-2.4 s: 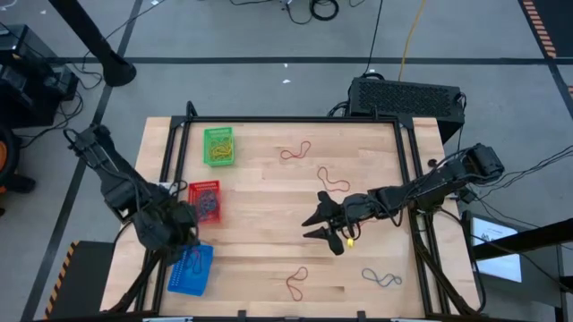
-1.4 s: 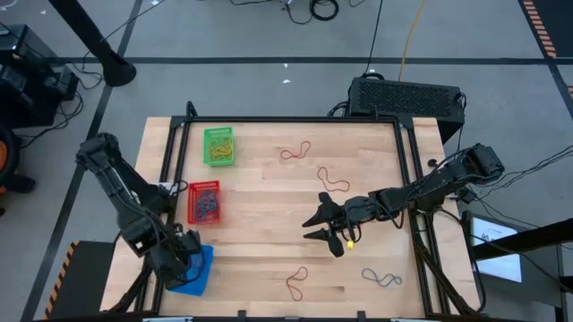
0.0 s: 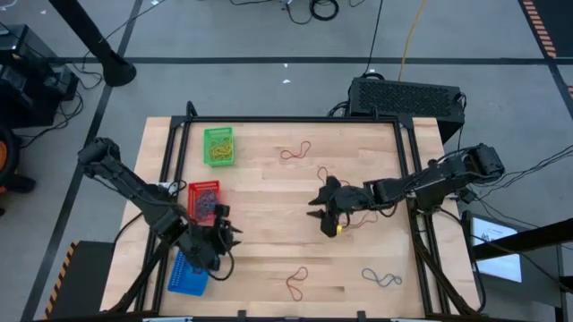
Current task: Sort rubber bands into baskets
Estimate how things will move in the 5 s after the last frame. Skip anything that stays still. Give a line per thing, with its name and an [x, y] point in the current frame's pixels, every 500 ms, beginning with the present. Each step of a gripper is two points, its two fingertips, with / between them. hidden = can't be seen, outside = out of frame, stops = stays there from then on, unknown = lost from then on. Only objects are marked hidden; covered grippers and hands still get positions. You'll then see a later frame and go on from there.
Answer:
red rubber band: [332, 181] [332, 181] [332, 181] [325, 183] [302, 198] [299, 219] [304, 222] [310, 230] [307, 239] [299, 237] [300, 233]
robot's left gripper: [243, 232]/[241, 242] [249, 208]/[248, 217] [247, 210]/[246, 220] [247, 211]/[246, 221] [253, 212]/[252, 222] [281, 221]/[280, 233] [299, 223]/[297, 247] [300, 244]/[291, 266] [290, 232]/[283, 255] [299, 224]/[296, 247] [299, 218]/[299, 237]
robot's right gripper: [307, 213]/[308, 205] [324, 179]/[328, 173] [323, 181]/[328, 176] [324, 181]/[324, 181] [307, 190]/[307, 190] [304, 208]/[304, 208] [308, 223]/[308, 223] [310, 225]/[310, 225] [312, 228]/[312, 228] [307, 231]/[307, 231] [306, 230]/[306, 230]

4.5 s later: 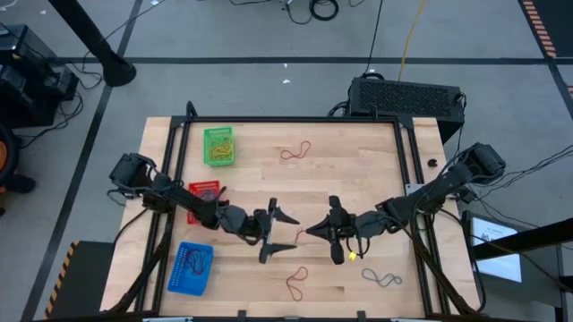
red rubber band: [299, 237] [300, 233] [304, 235] [279, 228] [255, 220] [226, 239] [197, 257] [191, 262] stops
robot's left gripper: [299, 224]/[296, 247] [299, 218]/[299, 237] [299, 228]/[299, 230] [293, 227]/[293, 227] [248, 211]/[248, 211] [203, 251]/[203, 251] [175, 259]/[175, 259] [173, 259]/[173, 259] [181, 260]/[182, 265] [223, 259]/[219, 269] [260, 238]/[259, 249]
robot's right gripper: [307, 231]/[307, 231] [306, 230]/[306, 230] [305, 230]/[305, 230] [305, 229]/[305, 226] [317, 263]/[311, 253] [318, 265]/[312, 255] [318, 265]/[312, 255] [319, 268]/[314, 258] [319, 267]/[313, 257] [343, 295]/[332, 286] [338, 268]/[337, 259]

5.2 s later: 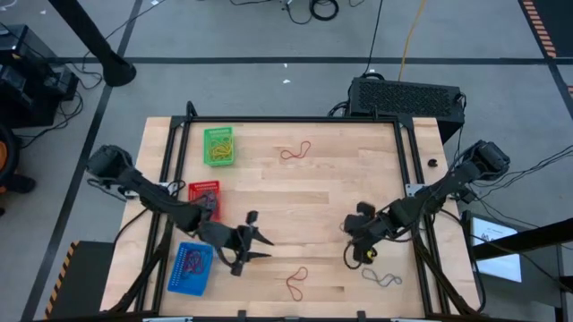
robot's right gripper: [349, 244]/[350, 235] [352, 229]/[352, 222] [355, 229]/[356, 222] [353, 226]/[353, 220] [358, 260]/[358, 254] [377, 285]/[378, 279] [380, 289]/[382, 283] [385, 289]/[388, 283] [380, 286]/[383, 279] [374, 281]/[375, 279] [362, 265]/[362, 265]

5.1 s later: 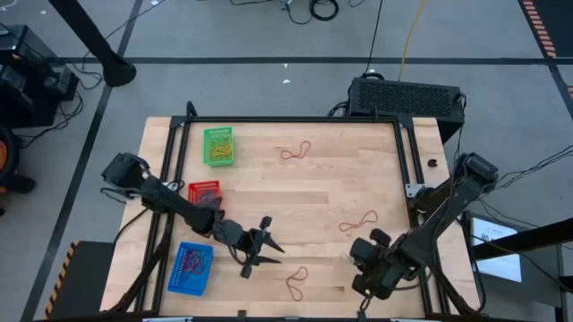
blue rubber band: hidden [317, 254] [310, 250] [305, 246] [304, 245] [304, 245] hidden hidden hidden hidden hidden
robot's left gripper: [284, 253]/[280, 263] [303, 248]/[301, 259] [310, 247]/[308, 258] [317, 239]/[315, 250] [316, 248]/[316, 248] [287, 226]/[287, 227] [212, 196]/[213, 196] [207, 202]/[207, 202] [204, 204]/[206, 207] [199, 201]/[205, 208] [227, 196]/[231, 204]
robot's right gripper: [356, 263]/[356, 263] [320, 254]/[320, 254] [311, 246]/[311, 246] [310, 243]/[310, 243] [310, 243]/[310, 242] [316, 242]/[317, 229] [315, 228]/[318, 216] [315, 229]/[318, 217] [315, 230]/[317, 218] [315, 233]/[317, 220] [322, 238]/[324, 227]

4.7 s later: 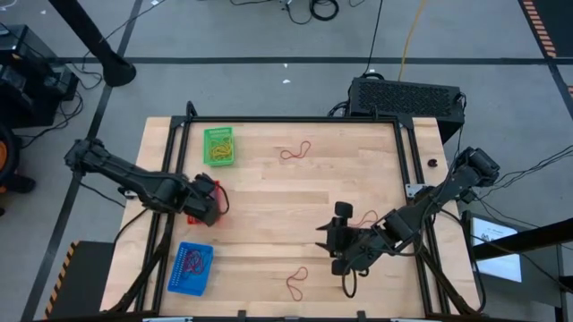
red rubber band: [359, 221] [359, 221] hidden hidden hidden hidden hidden [304, 241] [297, 241] [293, 236] [292, 235]
robot's left gripper: [205, 197]/[212, 203] [247, 201]/[249, 211] [262, 213]/[262, 224] [267, 219]/[265, 229] [266, 223]/[264, 234] [265, 227]/[263, 237] [265, 227]/[263, 237] [268, 230]/[266, 240] [289, 241]/[287, 251] [299, 233]/[298, 245] [302, 231]/[302, 239]
robot's right gripper: [316, 242]/[317, 230] [329, 235]/[332, 225] [342, 229]/[347, 220] [347, 221]/[351, 212] [352, 227]/[352, 217] [353, 231]/[353, 223] [349, 231]/[350, 231] [314, 238]/[314, 238] [300, 236]/[300, 236] stops

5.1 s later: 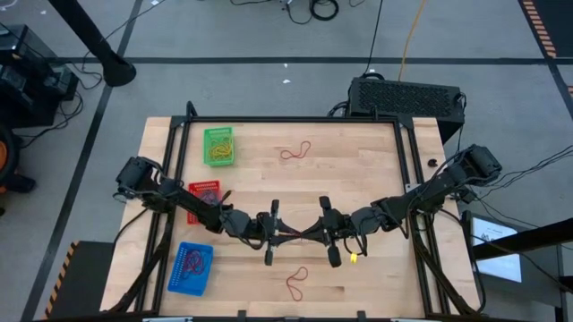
red rubber band: [292, 234] [278, 236] [233, 244] [205, 258] hidden hidden [189, 269] stops
red rubber band: [296, 283] [296, 283] [296, 283] [296, 283] [296, 283] [296, 283] [296, 283] [296, 283] [296, 283] [295, 282] [286, 278]
robot's left gripper: [302, 234]/[302, 237] [298, 241]/[298, 241] [238, 250]/[238, 250] [199, 261]/[199, 261] [190, 270]/[190, 271] [186, 270]/[187, 277] [219, 282]/[219, 289] [270, 281]/[267, 290] [302, 278]/[299, 287] [296, 273]/[295, 281] [294, 275]/[293, 282]
robot's right gripper: [299, 235]/[299, 235] [301, 236]/[301, 232] [306, 239]/[305, 229] [309, 246]/[307, 236] [310, 247]/[307, 237] stops

